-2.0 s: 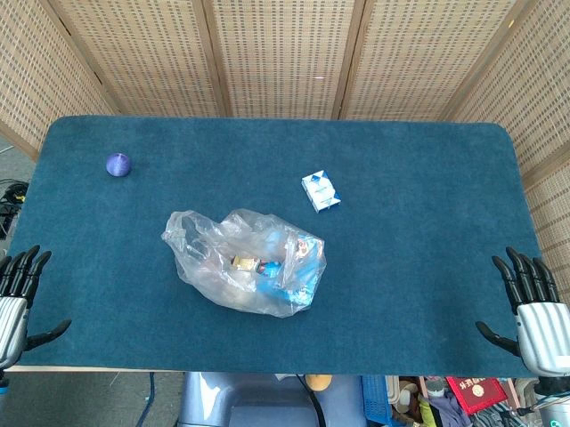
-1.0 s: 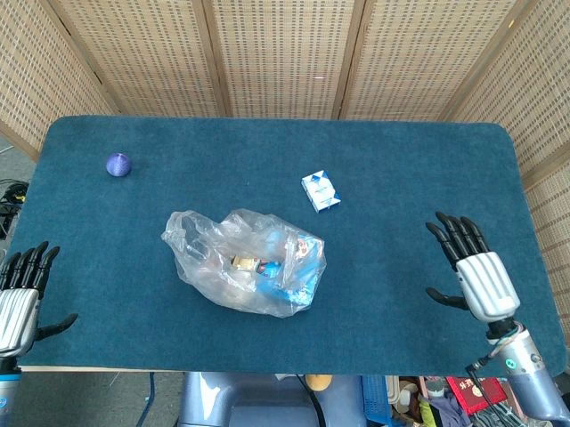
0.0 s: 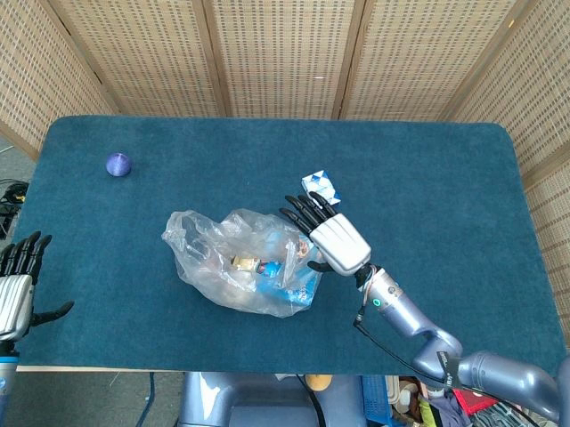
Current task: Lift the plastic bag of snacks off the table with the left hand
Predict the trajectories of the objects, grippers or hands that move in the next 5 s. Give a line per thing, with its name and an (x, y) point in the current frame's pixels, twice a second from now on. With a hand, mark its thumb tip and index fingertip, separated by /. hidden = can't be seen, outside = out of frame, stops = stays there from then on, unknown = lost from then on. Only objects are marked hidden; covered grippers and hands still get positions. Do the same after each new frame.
left hand: (73, 302)/(51, 236) (72, 302)/(49, 235) (73, 301)/(51, 235) (77, 301)/(56, 235) (103, 299)/(90, 233) (140, 292)/(142, 229) (161, 283)/(171, 227) (171, 276)/(193, 223) (193, 276)/(223, 222) (217, 282)/(256, 225) (224, 285)/(268, 227)
right hand: (308, 263)/(280, 210) (265, 246)/(248, 185) (264, 229)/(257, 162) (273, 211)/(257, 164) (278, 209)/(254, 169) (275, 210)/(251, 171) (274, 210)/(250, 171) (275, 213)/(249, 174) (277, 213)/(252, 174) (275, 209)/(250, 167) (273, 207)/(247, 164)

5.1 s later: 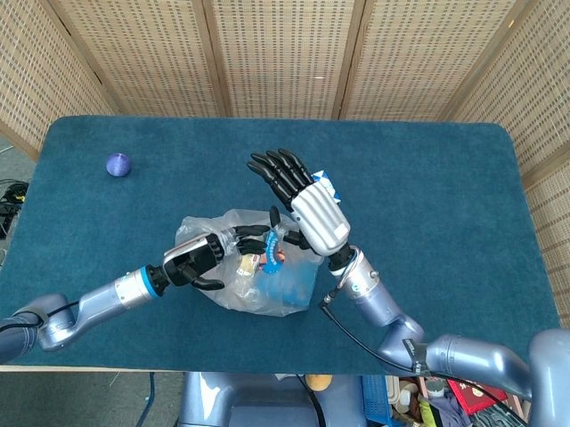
left hand: (224, 286)/(269, 228) (216, 286)/(265, 226) (217, 312)/(273, 248) (226, 307)/(272, 241) (242, 306)/(275, 242) (259, 301)/(283, 245) (276, 291)/(294, 245) (285, 292)/(300, 243) (292, 309)/(309, 249) (291, 322)/(312, 251) (292, 317)/(315, 248)
right hand: (273, 206)/(247, 164) (265, 214)/(248, 162) (262, 215)/(243, 162) (263, 214)/(245, 160) (260, 213)/(242, 160) (257, 214)/(238, 161) (254, 216)/(234, 163) (250, 217)/(229, 163) (246, 216)/(224, 162) stops

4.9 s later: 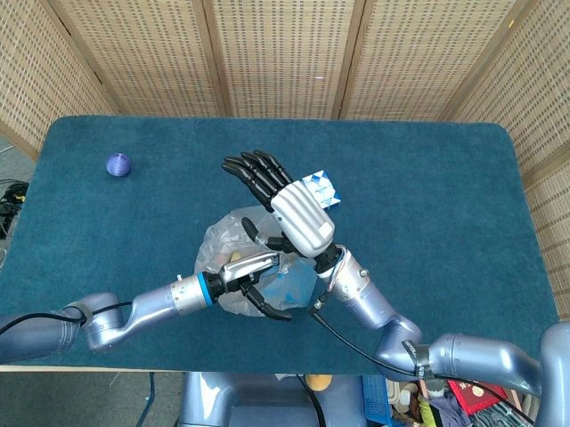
left hand: (292, 318)/(313, 250) (290, 310)/(322, 242) (289, 307)/(335, 237) (283, 297)/(316, 234) (280, 291)/(313, 229) (292, 303)/(332, 226) (303, 309)/(338, 222) (308, 305)/(343, 222) (312, 294)/(341, 210) (312, 288)/(339, 205) (303, 284)/(335, 197)
right hand: (244, 218)/(222, 165) (240, 219)/(217, 165) (238, 218)/(215, 164) (244, 213)/(224, 158) (245, 222)/(224, 165) (237, 229)/(212, 172) (229, 230)/(204, 173) (224, 233)/(197, 177) (233, 249)/(196, 184) (246, 267)/(205, 189) (267, 276)/(231, 199)

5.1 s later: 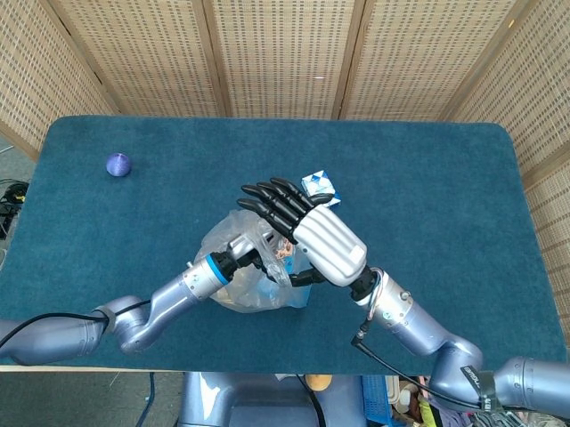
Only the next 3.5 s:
clear plastic bag of snacks: (255, 262) (258, 260) (261, 257) (259, 254) (257, 253) (254, 250) (254, 243) (256, 234)
left hand: (301, 283)/(334, 196) (305, 277)/(327, 190) (301, 268)/(318, 181) (290, 258)/(306, 167) (284, 259)/(300, 175) (269, 249)/(284, 199) (246, 236)/(262, 203) (241, 233)/(257, 197)
right hand: (272, 278)/(237, 201) (297, 274)/(273, 192) (332, 261)/(320, 180) (398, 241)/(405, 165) (431, 269)/(440, 199) (428, 296)/(435, 232) (428, 298)/(438, 233) (432, 296)/(444, 231)

